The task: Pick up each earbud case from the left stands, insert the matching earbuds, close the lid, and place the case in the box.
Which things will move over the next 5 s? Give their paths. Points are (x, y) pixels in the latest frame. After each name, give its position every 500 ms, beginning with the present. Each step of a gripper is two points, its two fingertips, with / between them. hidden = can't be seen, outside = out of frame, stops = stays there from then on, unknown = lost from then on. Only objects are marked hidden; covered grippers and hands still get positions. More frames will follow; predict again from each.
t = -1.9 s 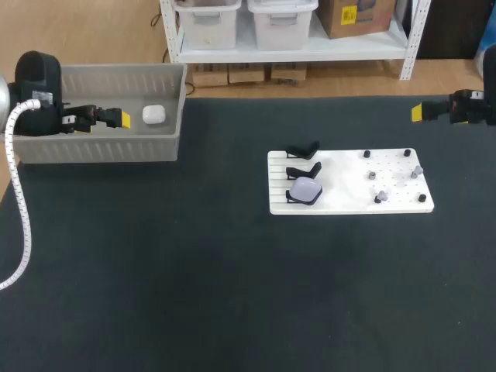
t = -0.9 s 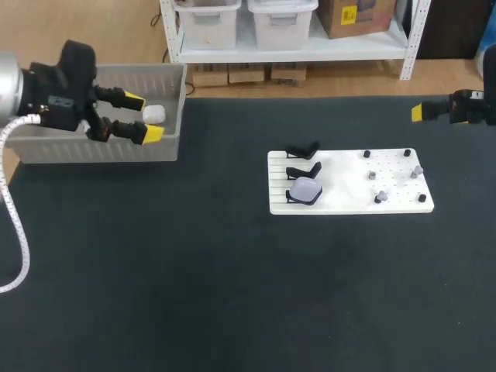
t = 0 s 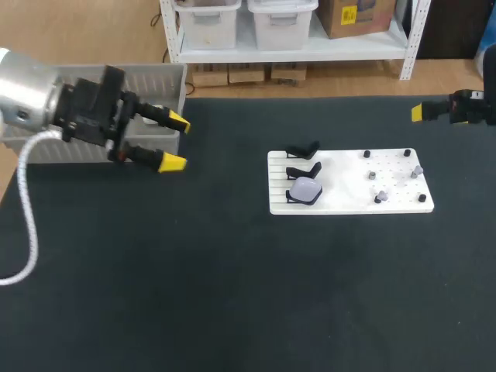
robot's left gripper: (185, 128)/(181, 161) (224, 152)/(224, 186) (257, 168)/(259, 202) (277, 173)/(278, 200) (283, 181)/(285, 205) (291, 182)/(292, 205) (295, 182)/(296, 204) (298, 180)/(299, 201) (301, 183)/(302, 199) (304, 185)/(304, 198) (305, 181)/(305, 189)

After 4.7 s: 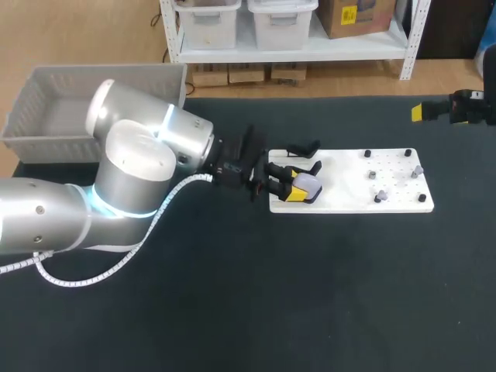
lavender earbud case: (305, 186) (299, 178) (292, 170) (286, 162) stops
robot's left gripper: (304, 187)/(304, 195) (303, 173)/(302, 182) (289, 163)/(288, 172) stops
robot's right gripper: (415, 117)/(451, 119) (415, 117)/(451, 119) (415, 117)/(451, 119) (415, 117)/(451, 119) (408, 116)/(443, 114) (359, 145)/(393, 131) (307, 182)/(343, 165) (275, 179)/(311, 163) (280, 172)/(316, 162) (287, 169)/(324, 160) (290, 167)/(327, 158)

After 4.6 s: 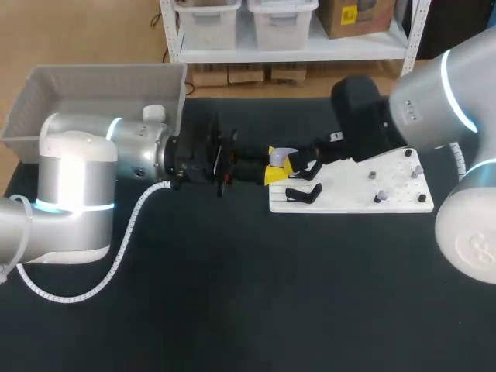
robot's right gripper: (288, 169)/(325, 160) (290, 166)/(327, 157) (297, 147)/(334, 136) (335, 142)/(375, 120) (375, 160)/(416, 134) (378, 157)/(419, 133) (379, 157)/(419, 133) (390, 150)/(429, 127) (391, 161)/(430, 141) stops

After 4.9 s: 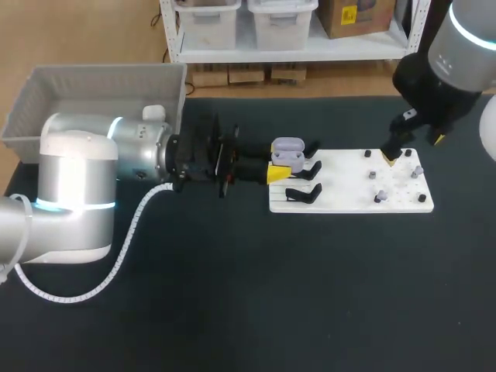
lavender earbud case: (288, 156) (288, 156) (288, 156) (288, 156) (288, 156) (288, 156) (288, 156) (288, 156) (288, 156) (290, 156) (300, 158)
lavender earbud: (418, 170) (418, 170) (418, 170) (418, 170) (418, 170) (420, 170) (423, 170) (423, 169) (397, 168) (389, 165) (374, 160)
robot's right gripper: (391, 162)/(430, 142) (404, 175)/(442, 156) (414, 175)/(434, 164) (414, 177)/(432, 168) (414, 177)/(430, 169) (416, 176)/(428, 171) (420, 174)/(427, 171) (426, 178)/(434, 175) (392, 174)/(402, 171) (389, 172)/(399, 169) (368, 160)/(379, 158)

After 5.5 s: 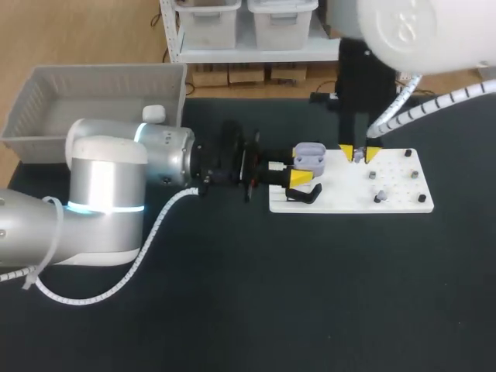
lavender earbud: (359, 156) (347, 152) (336, 147) (323, 147) (312, 150) (314, 150) (317, 152) (317, 155) (315, 156) stops
robot's right gripper: (356, 160)/(366, 161) (358, 160)/(369, 161) (342, 153)/(352, 155) (319, 150)/(328, 154) (309, 153)/(318, 157) (314, 154)/(322, 157) (317, 154)/(325, 158) (317, 156)/(326, 160) (312, 157)/(322, 161) (305, 153)/(352, 169) (355, 165)/(403, 178)

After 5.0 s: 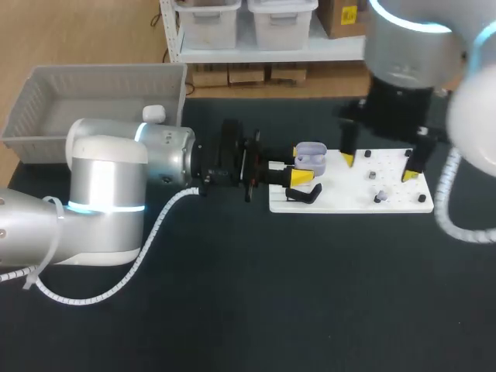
lavender earbud: (382, 195) (382, 195) (382, 195) (382, 195) (382, 195) (382, 195) (383, 196) (384, 192) (386, 183) (381, 164) (342, 150)
robot's right gripper: (355, 165)/(403, 178) (374, 178)/(405, 185) (370, 191)/(399, 195) (373, 197)/(396, 201) (375, 196)/(395, 200) (376, 196)/(393, 199) (377, 198)/(390, 201) (380, 198)/(388, 201) (381, 187)/(390, 189) (374, 168)/(384, 168) (335, 154)/(346, 153)

